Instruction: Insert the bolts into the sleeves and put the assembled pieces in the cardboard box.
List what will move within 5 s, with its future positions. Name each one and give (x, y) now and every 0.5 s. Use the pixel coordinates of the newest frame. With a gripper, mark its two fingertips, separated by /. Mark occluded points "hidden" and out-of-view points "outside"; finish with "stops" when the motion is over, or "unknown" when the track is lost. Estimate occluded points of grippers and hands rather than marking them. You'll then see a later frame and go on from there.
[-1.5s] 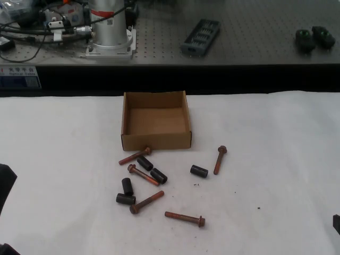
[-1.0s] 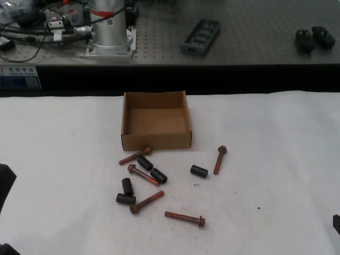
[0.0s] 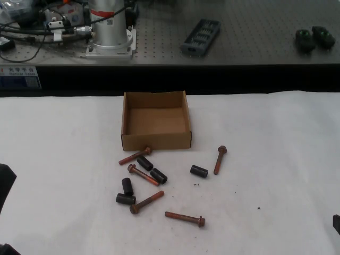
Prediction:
rusty flange bolt: (185, 218) (185, 218) (185, 218) (185, 218) (185, 218) (185, 218) (185, 218) (185, 218) (186, 216) (187, 210) (187, 208)
robot's left gripper: (1, 176)/(2, 177) outside (28, 188)/(28, 188) (47, 212)/(47, 212) (92, 243)/(93, 243) (163, 183)/(164, 183) (179, 214)/(179, 214) (177, 211)/(177, 217) (196, 221)/(196, 236) (191, 217)/(190, 232) (192, 196)/(191, 210)
robot's right gripper: outside outside (335, 154)/(335, 156) (323, 163)/(322, 164) (267, 193)/(270, 193) (256, 173)/(258, 173) (284, 213)/(287, 212) (285, 214)/(288, 213) (284, 213)/(287, 212) (284, 224)/(287, 223) (282, 247)/(285, 246)

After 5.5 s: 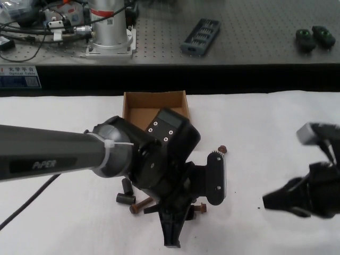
rusty flange bolt: (187, 208) (187, 210) (186, 219) (184, 226) (184, 227) (179, 189) (158, 127) (138, 104) (117, 81) (106, 69) (109, 70)
robot's left gripper: (192, 204)/(192, 218) (191, 210)/(190, 223) (188, 220)/(189, 230) (185, 230)/(185, 238) (183, 233)/(183, 240) (193, 210)/(195, 213) (129, 119)/(133, 120) (115, 114)/(119, 114) (103, 71)/(106, 68) (106, 71)/(109, 69) (110, 73)/(113, 71)
robot's right gripper: (269, 210)/(272, 210) (270, 182)/(273, 182) (269, 183)/(271, 183) (268, 181)/(271, 181) (268, 181)/(271, 181) (270, 180)/(273, 180) (234, 154)/(236, 153) (205, 168)/(211, 162) (197, 179)/(203, 169) (199, 180)/(205, 169) (193, 183)/(198, 172)

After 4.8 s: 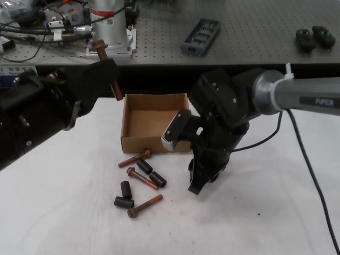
rusty flange bolt: (109, 70) (109, 70) (109, 70) (111, 71) (113, 73) (115, 74) (115, 74) (115, 74) (118, 75) (120, 76) (129, 83)
black cylindrical sleeve: (199, 175) (199, 175) (199, 175) (199, 175) (199, 175) (199, 175) (199, 175) hidden hidden hidden (201, 148)
robot's left gripper: (110, 73)/(113, 71) (110, 73)/(113, 71) (110, 73)/(113, 71) (110, 73)/(113, 71) (114, 76)/(117, 74) (116, 77)/(119, 75) (116, 77)/(119, 75) (116, 77)/(119, 75) (116, 77)/(119, 75) (113, 72)/(116, 70) (133, 89)/(135, 87)
robot's right gripper: (195, 181)/(201, 170) (190, 177)/(196, 166) (191, 176)/(197, 165) (190, 176)/(196, 165) (195, 177)/(201, 166) (197, 187)/(203, 176) (196, 188)/(201, 177) (195, 187)/(201, 177) (195, 185)/(198, 180) (190, 143)/(192, 141) (203, 160)/(206, 158)

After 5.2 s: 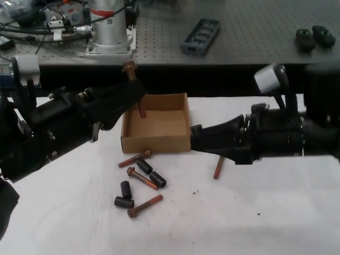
rusty flange bolt: (135, 89) (152, 100) (170, 115) (167, 116) (164, 117) (163, 118) (164, 118) (167, 123) (169, 126) (170, 120) (172, 131)
black cylindrical sleeve: (198, 136) (182, 168) (171, 174) (169, 171) (168, 167) (169, 163) (174, 157) (172, 160) (172, 161) (173, 141) (175, 139)
robot's left gripper: (138, 93)/(140, 91) (155, 102)/(157, 102) (172, 118)/(174, 117) (171, 128)/(173, 127) (164, 120)/(167, 119) (164, 120)/(167, 119) (166, 121)/(169, 121) (168, 122)/(170, 122) (174, 131)/(176, 131) (172, 123)/(174, 123) (170, 121)/(174, 121)
robot's right gripper: (197, 140)/(199, 138) (181, 171)/(183, 170) (169, 178)/(171, 175) (167, 176)/(168, 173) (166, 172)/(167, 170) (166, 168)/(167, 166) (172, 161)/(173, 159) (171, 162)/(172, 160) (171, 163)/(172, 161) (172, 143)/(172, 141) (172, 141)/(172, 139)

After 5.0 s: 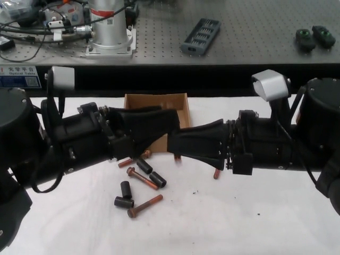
rusty flange bolt: (172, 131) (170, 120) (169, 108) (164, 118) (146, 125) (136, 127) (135, 127) (135, 127) hidden hidden hidden
black cylindrical sleeve: (175, 139) (172, 122) (169, 105) (163, 115) (144, 122) (135, 124) hidden (133, 124) hidden hidden hidden
robot's left gripper: (170, 121)/(174, 121) (129, 103)/(143, 103) (80, 104)/(98, 106) (66, 128)/(86, 131) (86, 129)/(107, 133) (150, 113)/(170, 112) (199, 139)/(217, 141) (207, 156)/(225, 161) (212, 152)/(229, 157) (214, 166)/(229, 172) (216, 169)/(225, 173)
robot's right gripper: (172, 141)/(172, 139) (183, 104)/(185, 103) (165, 100)/(168, 101) (165, 98)/(174, 102) (179, 98)/(192, 102) (244, 104)/(260, 104) (288, 146)/(302, 145) (291, 181)/(306, 181) (296, 164)/(311, 164) stops

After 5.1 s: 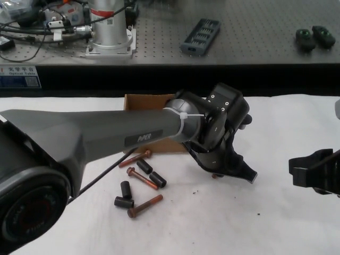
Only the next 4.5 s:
rusty flange bolt: (219, 164) (208, 179) (197, 195) (195, 197) (196, 174) (197, 151) (130, 94) (72, 120) (67, 138) (67, 137)
robot's left gripper: (218, 169)/(223, 172) (204, 178)/(208, 180) (191, 198)/(196, 202) (192, 196)/(203, 203) (192, 196)/(197, 200) (198, 156)/(202, 158) (136, 83)/(141, 85) (70, 129)/(76, 130) (65, 136)/(71, 137) (65, 136)/(71, 137)
robot's right gripper: (296, 164)/(311, 164) (295, 157)/(310, 156) (295, 154)/(309, 154) (295, 154)/(309, 154) (295, 154)/(309, 153) (294, 154)/(308, 153) (211, 158)/(222, 156) (166, 188)/(176, 181) (158, 176)/(167, 168) (154, 183)/(163, 174)

